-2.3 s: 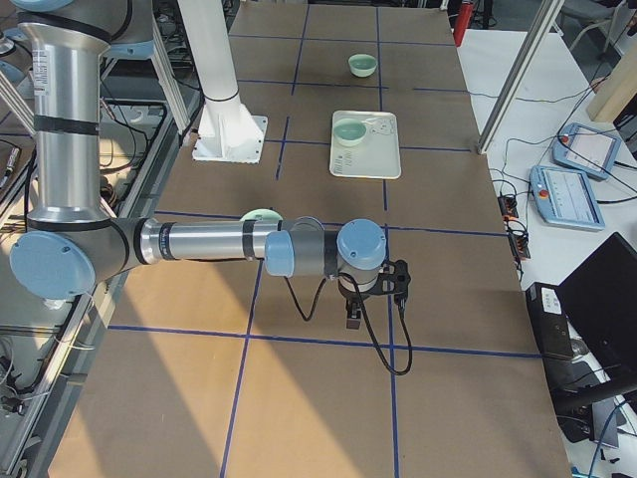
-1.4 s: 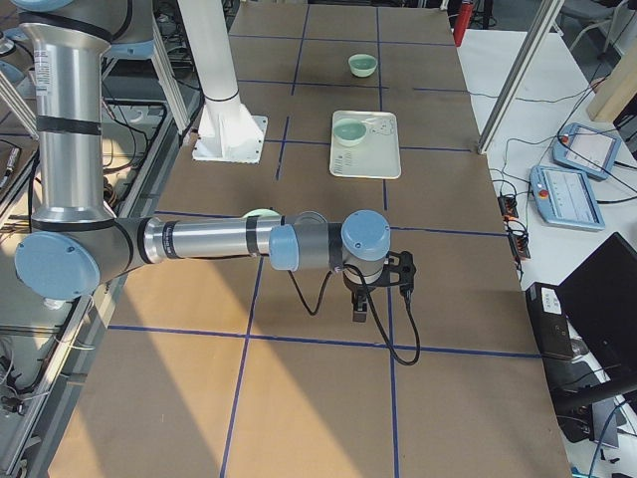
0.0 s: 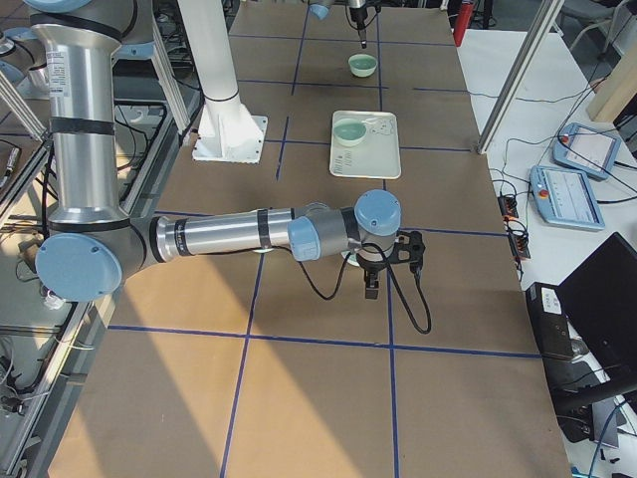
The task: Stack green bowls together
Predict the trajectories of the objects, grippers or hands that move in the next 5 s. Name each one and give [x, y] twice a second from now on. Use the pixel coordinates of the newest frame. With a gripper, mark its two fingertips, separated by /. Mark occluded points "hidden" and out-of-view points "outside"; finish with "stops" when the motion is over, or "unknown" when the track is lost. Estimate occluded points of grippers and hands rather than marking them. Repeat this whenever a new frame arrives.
green bowl: [362, 65] [361, 65] [359, 65] [361, 64] [376, 56] [391, 48] [389, 60] [385, 76] [377, 90] [366, 103] [355, 116]
green bowl: [360, 250] [360, 250] [360, 250] [360, 250] [361, 250] [361, 250] [361, 248] [361, 247] [366, 240] [375, 228] [384, 217]
robot's left gripper: [363, 41]/[364, 49] [359, 52]/[360, 60] [358, 59]/[358, 64] [357, 59]/[357, 60] [368, 48]/[369, 48] [383, 45]/[383, 46] [385, 53]/[385, 53] [376, 75]/[376, 75] [368, 91]/[369, 91] [355, 107]/[355, 107] [346, 114]/[346, 115]
robot's right gripper: [371, 259]/[370, 291] [371, 257]/[371, 289] [371, 255]/[371, 287] [374, 249]/[373, 280] [374, 244]/[372, 273] [367, 250]/[365, 276] [361, 254]/[360, 277] [359, 262]/[359, 265] [364, 251]/[364, 252] [377, 235]/[377, 237] [382, 229]/[382, 230]

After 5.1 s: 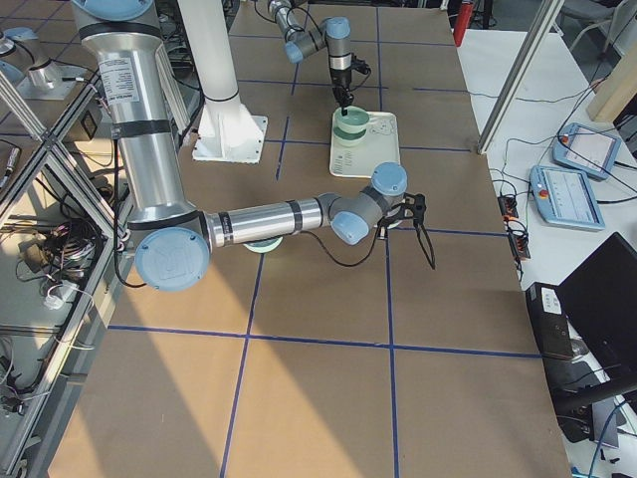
green bowl: [386, 214] [387, 213] [390, 195] [387, 172] [374, 147] [362, 123] [354, 117] [351, 124] stops
robot's left gripper: [345, 115]/[345, 115] [342, 114]/[345, 117] [346, 102]/[356, 108] [364, 74]/[371, 82] [378, 53]/[383, 62] [385, 39]/[388, 49] [389, 27]/[389, 38] [388, 23]/[388, 34] [390, 17]/[389, 27] [389, 5]/[386, 15] outside/[379, 0]
robot's right gripper: [382, 229]/[382, 230] [383, 228]/[383, 229] [388, 214]/[388, 215] [382, 180]/[382, 181] [369, 150]/[369, 151] [358, 132]/[358, 133] [351, 129]/[351, 130] [351, 128]/[351, 131] [355, 122]/[353, 137] [360, 134]/[362, 154] [372, 182]/[379, 205]

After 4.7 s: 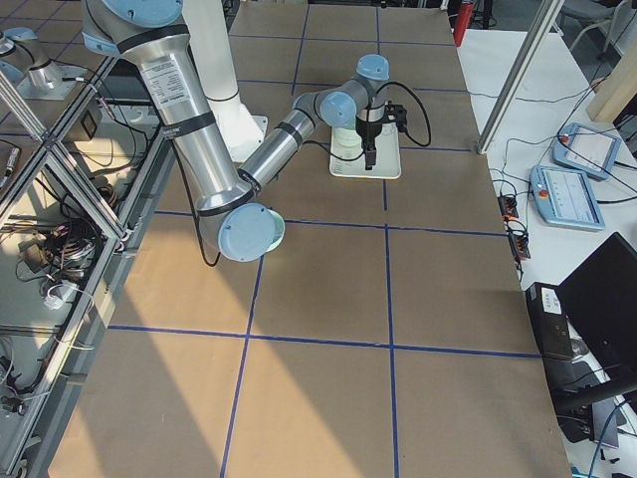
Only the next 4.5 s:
robot's left gripper: outside/[383, 8] outside outside outside stops
robot's right gripper: [365, 150]/[369, 171] [375, 210]/[384, 235] [369, 269]/[379, 301] [367, 294]/[373, 329] [366, 305]/[372, 341] stops

